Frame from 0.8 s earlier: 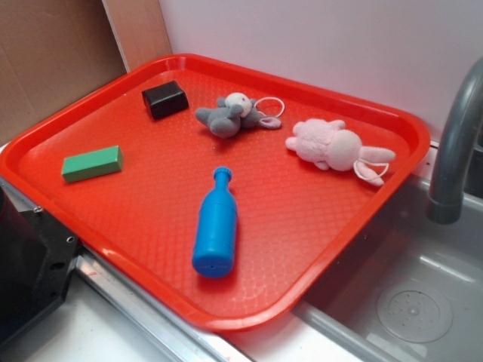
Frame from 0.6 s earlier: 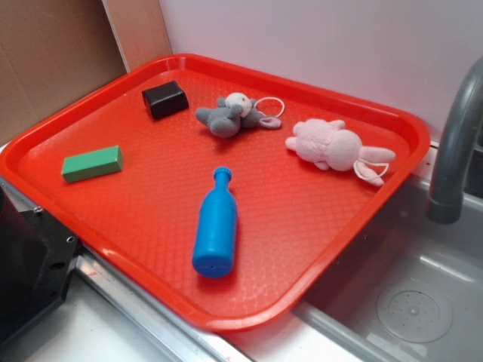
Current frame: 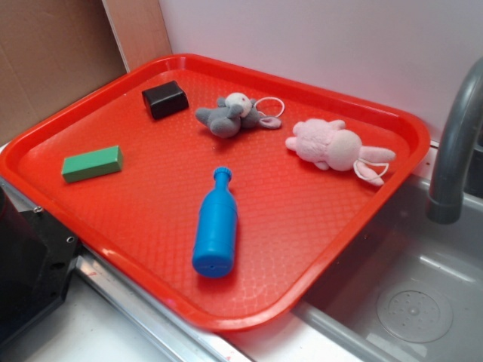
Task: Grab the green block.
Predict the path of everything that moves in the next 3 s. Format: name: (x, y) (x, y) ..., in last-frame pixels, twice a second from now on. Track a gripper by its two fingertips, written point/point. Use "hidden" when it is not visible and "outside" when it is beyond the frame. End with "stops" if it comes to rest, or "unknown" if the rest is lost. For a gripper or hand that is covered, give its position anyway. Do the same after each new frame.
green block: (92, 164) (92, 164) (89, 162) (87, 160) (81, 155) (80, 153) (51, 114)
robot's right gripper: outside (76, 5)/(79, 28) (59, 100)/(51, 130) (94, 129)/(91, 156) (101, 152)/(96, 180) (96, 155)/(95, 176) (69, 112)/(78, 127)

